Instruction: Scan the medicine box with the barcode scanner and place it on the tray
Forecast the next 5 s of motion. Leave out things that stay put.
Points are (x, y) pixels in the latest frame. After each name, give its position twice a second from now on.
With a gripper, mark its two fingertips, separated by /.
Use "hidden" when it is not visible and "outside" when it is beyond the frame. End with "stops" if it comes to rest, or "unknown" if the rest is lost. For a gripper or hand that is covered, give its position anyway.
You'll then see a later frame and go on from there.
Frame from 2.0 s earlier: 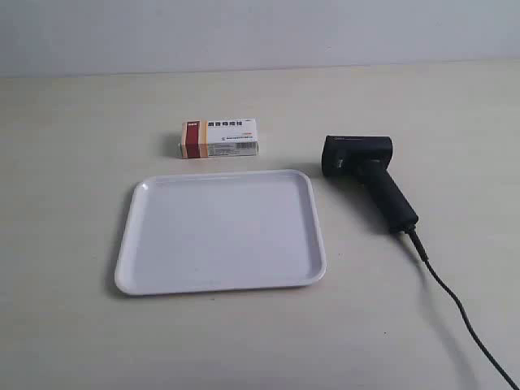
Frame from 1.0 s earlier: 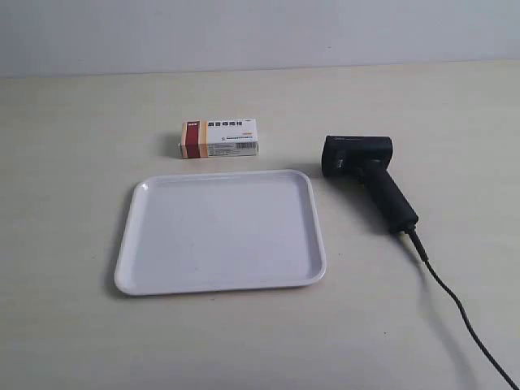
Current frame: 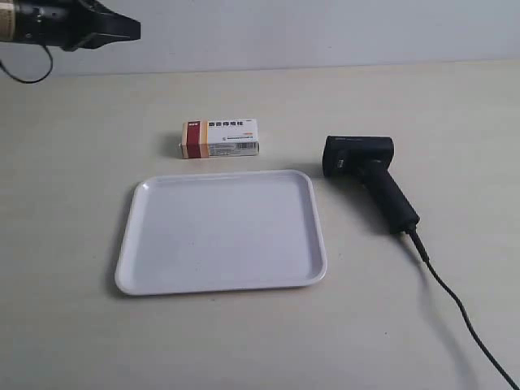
white and red medicine box: (219, 138) (219, 138) (222, 135) (220, 106) (211, 97) (202, 153) (200, 168) (200, 176) (202, 190) (206, 197) (210, 203)
black barcode scanner: (370, 180) (370, 180) (370, 180) (370, 180) (370, 180) (371, 180) (372, 181) (403, 173) (399, 178) (388, 184) (378, 191)
robot's left gripper: (141, 31)/(141, 31) (208, 73)/(229, 111) (204, 117)/(224, 157) (218, 107)/(228, 130) (204, 93)/(207, 131) (195, 140)/(196, 181) (196, 154)/(197, 194) (197, 167)/(197, 206) (194, 175)/(196, 213) (194, 191)/(205, 221) (203, 195)/(221, 247)
robot's right gripper: outside outside outside outside (472, 122)/(478, 123) (350, 174)/(405, 165) (353, 181)/(389, 166) (389, 171)/(424, 144) (380, 176)/(414, 150) (361, 187)/(397, 171) (355, 189)/(391, 175)

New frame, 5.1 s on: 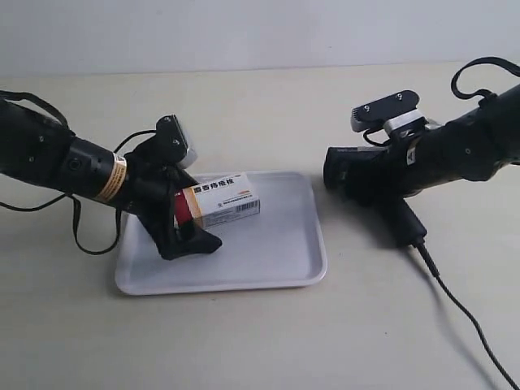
robot's left gripper: (202, 195)/(221, 248) (178, 102)/(211, 144) (67, 111)/(75, 117) outside outside outside outside outside stops
robot's right gripper: (349, 190)/(393, 174) (405, 77)/(457, 62) outside outside outside outside outside outside outside outside outside

